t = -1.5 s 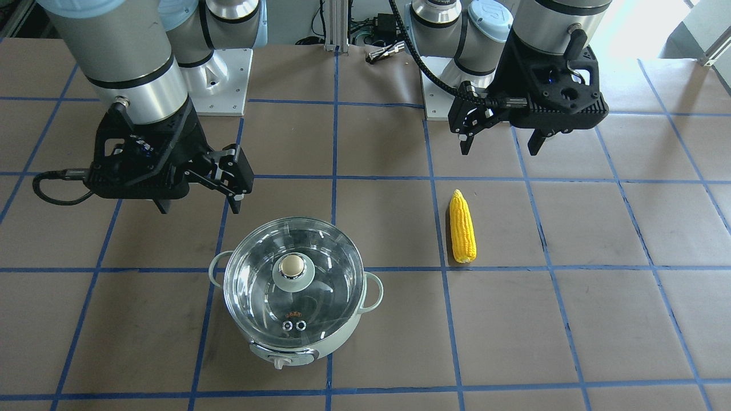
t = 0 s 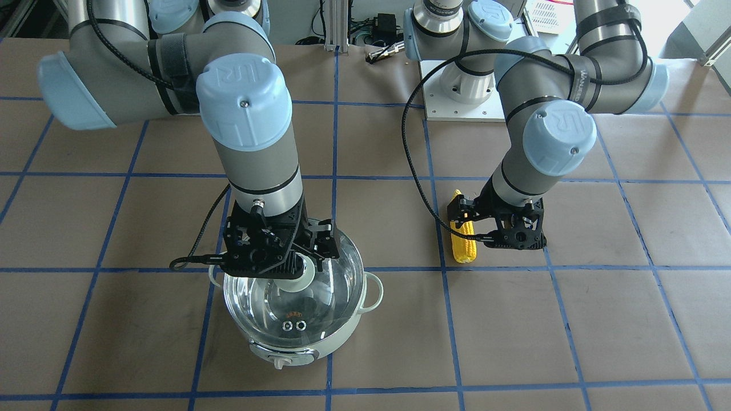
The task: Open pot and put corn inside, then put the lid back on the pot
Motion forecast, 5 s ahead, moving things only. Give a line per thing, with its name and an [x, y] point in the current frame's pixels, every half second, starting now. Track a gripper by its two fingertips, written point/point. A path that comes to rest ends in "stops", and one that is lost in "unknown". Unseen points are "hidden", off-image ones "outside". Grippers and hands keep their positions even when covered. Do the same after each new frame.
glass pot lid: [294, 280] [294, 280] [294, 280] [292, 278] [280, 264] [246, 220] [216, 186] [190, 162] [165, 138] stops
yellow corn cob: [461, 227] [460, 227] [459, 227] [458, 227] [458, 226] [463, 224] [438, 234] [389, 252] [340, 271] [314, 283] [298, 291]
robot's left gripper: [504, 226]/[459, 225] [493, 242]/[453, 242] [477, 240]/[442, 239] [466, 238]/[448, 236] [466, 238]/[452, 236] [469, 234]/[455, 233] [464, 241]/[448, 240] [419, 248]/[401, 246] [359, 265]/[338, 263] [327, 273]/[308, 272] [307, 299]/[287, 297]
robot's right gripper: [318, 270]/[261, 267] [323, 284]/[268, 282] [318, 284]/[269, 282] [306, 284]/[278, 282] [302, 269]/[273, 267] [271, 215]/[240, 215] [228, 164]/[196, 164] [202, 139]/[171, 138] [169, 128]/[138, 128] stops

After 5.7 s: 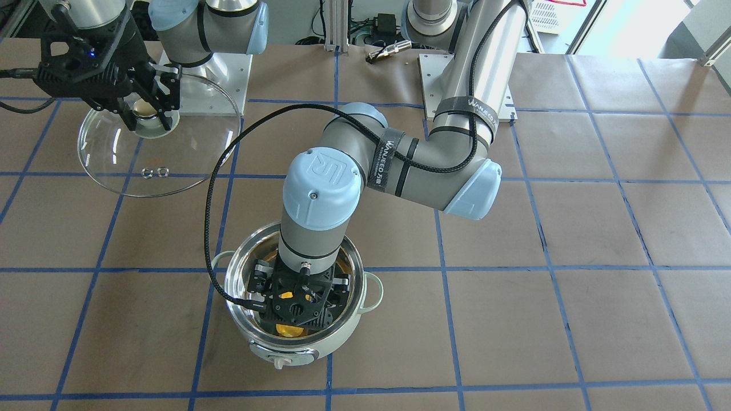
glass pot lid: [160, 136] [152, 152] [175, 186] [227, 237] [268, 269] [287, 281] [290, 281] stops
robot's left gripper: [320, 311]/[272, 305] [328, 305]/[276, 295] [426, 274]/[370, 265] [538, 206]/[476, 206] [544, 158]/[481, 158] [541, 158]/[478, 158] [542, 154]/[478, 152] [536, 162]/[473, 160] [534, 170]/[472, 168] stops
robot's right gripper: [169, 130]/[137, 130] [165, 138]/[133, 137] [155, 183]/[121, 181] [228, 235]/[196, 233] [290, 273]/[261, 270] [300, 287]/[272, 284] [304, 287]/[276, 284] stops

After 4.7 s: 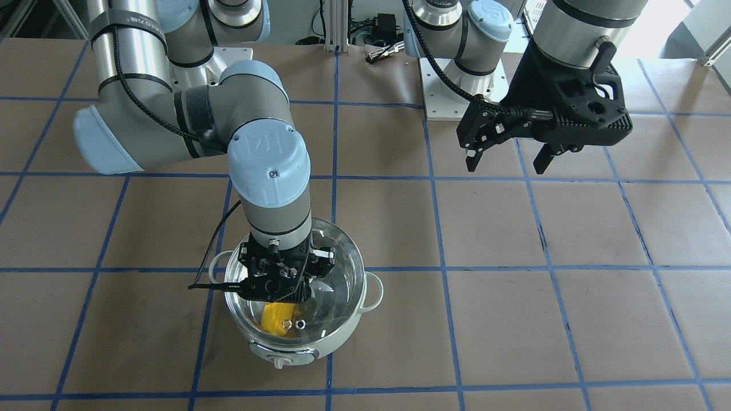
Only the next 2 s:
robot's right gripper: [306, 284]/[279, 282] [315, 283]/[270, 282] [305, 222]/[249, 221] [284, 159]/[228, 156] [228, 142]/[168, 139]

